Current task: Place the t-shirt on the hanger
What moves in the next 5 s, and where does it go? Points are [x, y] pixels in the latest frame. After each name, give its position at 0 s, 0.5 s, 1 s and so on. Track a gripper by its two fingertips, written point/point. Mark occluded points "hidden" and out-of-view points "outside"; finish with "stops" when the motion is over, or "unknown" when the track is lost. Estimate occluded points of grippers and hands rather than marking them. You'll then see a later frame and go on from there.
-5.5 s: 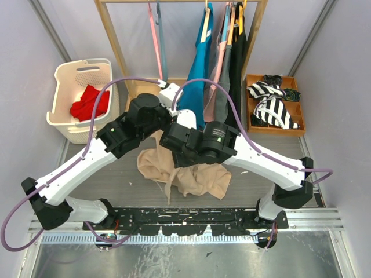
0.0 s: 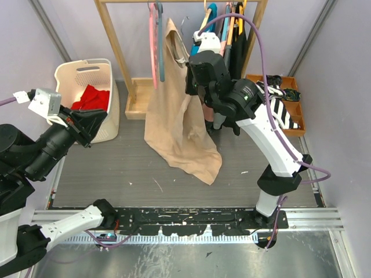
tan t-shirt: [180, 113] [183, 106] [188, 99] [191, 97] [183, 101] [177, 102] [174, 95] [175, 92] [176, 92] [179, 92] [182, 92]
pale hanger with metal hook: [181, 52] [195, 47] [213, 43] [220, 41] [196, 41] [180, 40] [180, 33] [187, 29] [194, 29] [200, 29] [204, 30]
teal t-shirt: [203, 64] [205, 64] [208, 64] [211, 64] [209, 66] [208, 67] [208, 67] [210, 67] [212, 67] [216, 67] [219, 68]
robot's left gripper: [106, 110]/[107, 110] [104, 111]/[105, 112] [103, 111]/[104, 112] [109, 111]/[110, 111] [109, 111]/[110, 112] [104, 110]/[105, 111] [102, 111]/[103, 112] [104, 111]/[105, 111] [109, 109]/[110, 109] [113, 109]/[113, 109] [118, 108]/[119, 108]
robot's right gripper: [189, 78]/[191, 78] [181, 61]/[183, 61] [197, 74]/[198, 74] [221, 75]/[223, 76] [192, 74]/[194, 74] [185, 66]/[187, 66] [188, 56]/[190, 56] [193, 50]/[195, 50] [199, 50]/[201, 50] [205, 50]/[207, 50] [209, 51]/[213, 52]

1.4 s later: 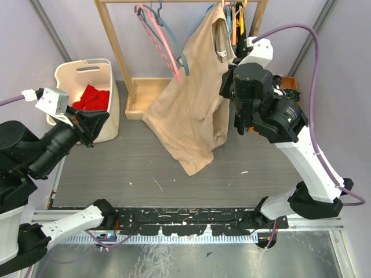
tan t-shirt: [192, 96] [185, 100] [179, 104] [173, 96] [174, 93] [176, 92] [178, 92] [181, 92] stops
pale hanger with metal hook: [225, 41] [202, 41] [181, 42] [179, 34] [185, 29] [192, 29] [198, 29] [203, 29] [206, 30] stops
pink plastic hanger: [158, 41] [159, 41] [159, 41] [148, 43] [155, 44] [158, 43] [159, 41] [158, 40] [157, 40] [158, 40] [161, 40]
blue plastic hanger: [166, 38] [165, 39] [165, 39] [156, 41] [160, 41] [163, 40] [165, 39] stops
teal t-shirt: [211, 64] [209, 65] [208, 67] [208, 67] [209, 67] [212, 67] [215, 67] [218, 68] stops
robot's left gripper: [108, 111]/[109, 112] [109, 111]/[110, 112] [105, 111]/[106, 111] [102, 111]/[103, 111] [103, 111]/[104, 112] [108, 109]/[109, 110] [111, 109]/[112, 109] [116, 108]/[117, 108] [122, 109]/[124, 110] [136, 113]/[146, 116] [142, 103]/[160, 104]
robot's right gripper: [226, 75]/[228, 75] [197, 75]/[199, 76] [186, 69]/[188, 69] [186, 58]/[187, 58] [193, 51]/[194, 51] [198, 49]/[200, 49] [204, 50]/[205, 50] [209, 51]/[212, 51] [203, 48]/[220, 52] [225, 49]/[250, 55] [243, 104]/[266, 107]

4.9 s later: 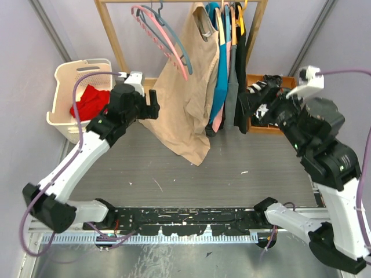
robot's left gripper: [140, 105]/[158, 106] [146, 106]/[161, 105] [145, 107]/[159, 107] [142, 101]/[156, 100] [154, 99]/[154, 99] [168, 66]/[168, 66] [170, 90]/[175, 88] [154, 79]/[169, 74] [141, 109]/[157, 105] [128, 135]/[144, 133] [123, 142]/[141, 138]
robot's right gripper: [242, 94]/[265, 97] [248, 126]/[270, 128] [238, 136]/[259, 137] [230, 136]/[251, 138] [226, 136]/[246, 138] [226, 137]/[246, 139] [226, 140]/[246, 141] [226, 141]/[245, 143] [230, 139]/[251, 143] [231, 137]/[251, 141] [228, 138]/[248, 141]

